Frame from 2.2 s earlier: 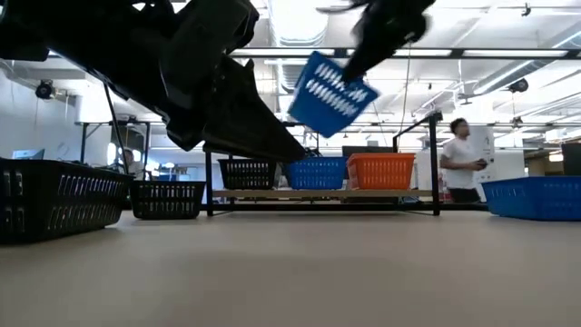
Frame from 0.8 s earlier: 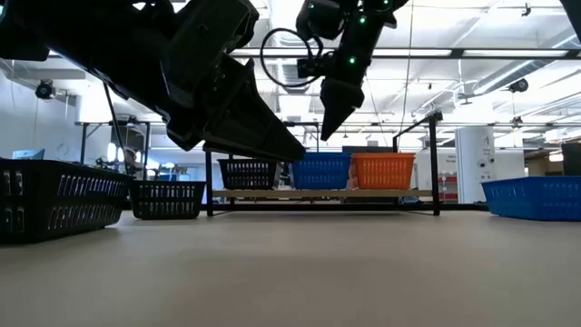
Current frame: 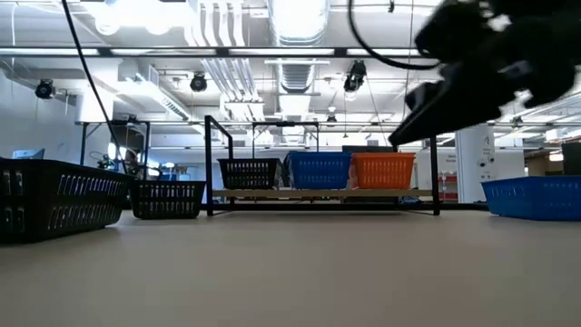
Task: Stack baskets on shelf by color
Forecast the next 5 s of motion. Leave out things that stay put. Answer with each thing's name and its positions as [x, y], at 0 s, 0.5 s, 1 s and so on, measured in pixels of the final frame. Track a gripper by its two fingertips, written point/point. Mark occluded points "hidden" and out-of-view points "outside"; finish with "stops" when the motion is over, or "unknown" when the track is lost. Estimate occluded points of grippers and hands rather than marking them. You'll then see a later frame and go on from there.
black plastic basket: [53, 200] [53, 200] [53, 200] [54, 190] [56, 181] [159, 107] [247, 97] [258, 129] [252, 147] [250, 158] [253, 168]
robot's left gripper: outside [16, 51]/outside outside outside outside [89, 39]/[88, 39] [268, 97]/[268, 97] [256, 132]/[256, 132] [251, 140]/[251, 140] [251, 151]/[251, 152] [265, 124]/[266, 126]
robot's right gripper: [396, 138]/[389, 141] [417, 160]/[411, 161] [413, 157]/[408, 157] [413, 157]/[409, 158] [413, 157]/[409, 158] [470, 150]/[464, 152] [457, 160]/[453, 160] [453, 190]/[449, 190] [442, 170]/[438, 169] stops

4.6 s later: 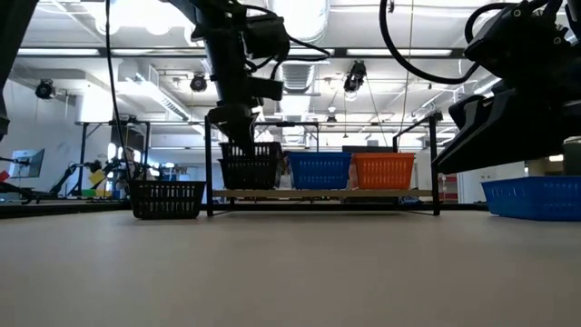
black plastic basket: [251, 159] [254, 171] stops
orange plastic basket: hidden hidden hidden hidden hidden hidden [4, 191] [177, 192] [355, 190] [369, 181] [383, 172]
robot's left gripper: [251, 152]/[250, 154] [263, 115]/[263, 117] [180, 139]/[176, 141] [144, 166]/[140, 166] outside outside outside [145, 196]/[145, 196] [419, 154]/[419, 154] stops
robot's right gripper: [441, 167]/[437, 167] [443, 170]/[439, 170] [475, 173]/[468, 172] [490, 173]/[482, 173] [489, 172]/[481, 172] [485, 164]/[476, 163] [485, 143]/[476, 143] [521, 91]/[510, 95] [513, 100]/[501, 102] [465, 148]/[432, 137] [449, 189]/[431, 182]

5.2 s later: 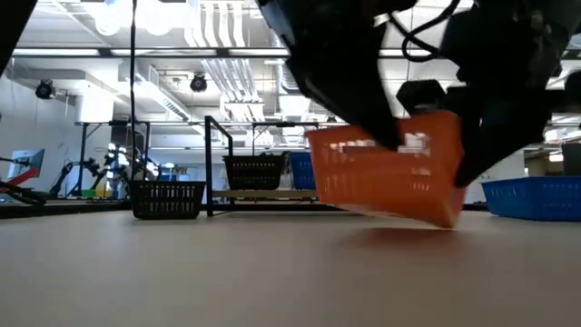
blue plastic basket: [539, 198] [539, 198] [539, 198] [539, 198] [539, 198] [539, 198] [539, 198] [539, 198] [539, 198] [539, 198] [530, 186]
orange plastic basket: [389, 169] [382, 159] [375, 149] [369, 139] [373, 149] [378, 160] [380, 166] stops
robot's left gripper: [388, 147]/[390, 147] [253, 38]/[265, 41] [230, 73]/[244, 78] [216, 84]/[228, 90] [214, 82]/[227, 85] [213, 81]/[225, 85] [212, 80]/[224, 83] [202, 81]/[213, 81] [203, 80]/[215, 79] [204, 79]/[216, 78] [206, 78]/[218, 76]
robot's right gripper: [447, 182]/[445, 181] [385, 71]/[385, 71] [344, 92]/[344, 92] [346, 132]/[346, 132] [358, 138]/[359, 137] [349, 138]/[354, 137] [340, 117]/[348, 111] [441, 92]/[438, 92] [548, 147]/[540, 142] [557, 191]/[542, 182] [523, 181]/[523, 181]

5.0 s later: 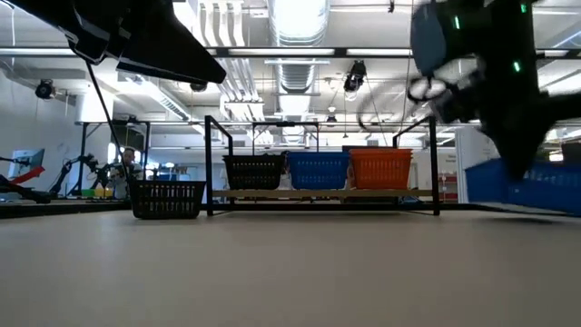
blue plastic basket: [530, 186] [451, 172] [372, 158] [323, 153] [322, 159] [322, 164] stops
robot's left gripper: [206, 78]/[218, 76] [206, 78]/[218, 76] [202, 84]/[213, 82] [200, 94]/[211, 92] [200, 94]/[211, 92] [199, 94]/[210, 93] [200, 94]/[211, 93] stops
robot's right gripper: [523, 181]/[523, 181] [361, 71]/[361, 71] [305, 124]/[305, 124] [311, 142]/[311, 141] [312, 127]/[311, 126] [333, 145]/[331, 144] [332, 161]/[332, 161] [332, 161]/[332, 160] [333, 139]/[332, 137] [374, 147]/[375, 147] [362, 162]/[362, 162]

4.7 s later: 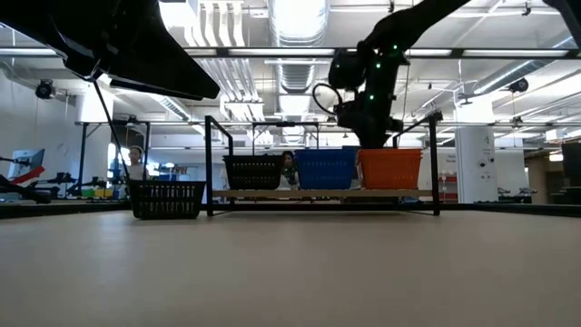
black plastic basket: [167, 200] [167, 200] [167, 200] [167, 200] [166, 199] [164, 199] [163, 198] [257, 99] [274, 106] [259, 149] [259, 158]
robot's left gripper: [201, 93]/[212, 91] [202, 92]/[213, 89] [202, 92]/[214, 89] [202, 27]/[207, 16] [172, 141]/[174, 147] [166, 179]/[169, 184] [161, 183]/[160, 183] [272, 37]/[272, 37] [265, 102]/[265, 102] [257, 133]/[257, 133] [257, 145]/[256, 147]
robot's right gripper: [368, 162]/[368, 162] [360, 161]/[360, 161] [354, 151]/[354, 151] [355, 111]/[355, 111] [433, 128]/[433, 128] [435, 127]/[435, 127] [435, 127]/[435, 127] stops

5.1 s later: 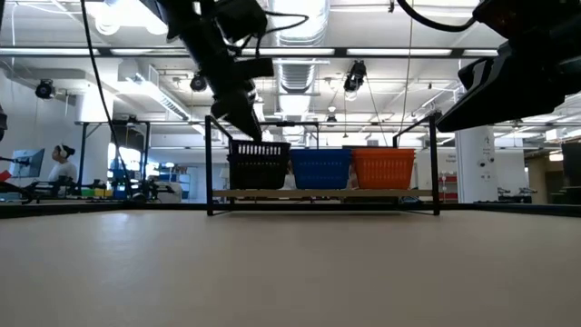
robot's left gripper: [260, 136]/[259, 139] [263, 140]/[261, 147] [258, 141]/[255, 151] [277, 111]/[280, 118] [259, 141]/[263, 142] [258, 167]/[258, 167] [271, 165]/[271, 165] [273, 165]/[273, 165] [286, 158]/[286, 158] [278, 157]/[278, 157] [287, 157]/[287, 157]
robot's right gripper: [440, 127]/[440, 127] [446, 140]/[446, 140] [446, 140]/[446, 140] [416, 118]/[416, 118] [354, 115]/[354, 115] [353, 168]/[353, 168] [351, 161]/[351, 161] [360, 161]/[360, 161] [362, 161]/[362, 161] [370, 164]/[370, 164] [355, 160]/[355, 160]

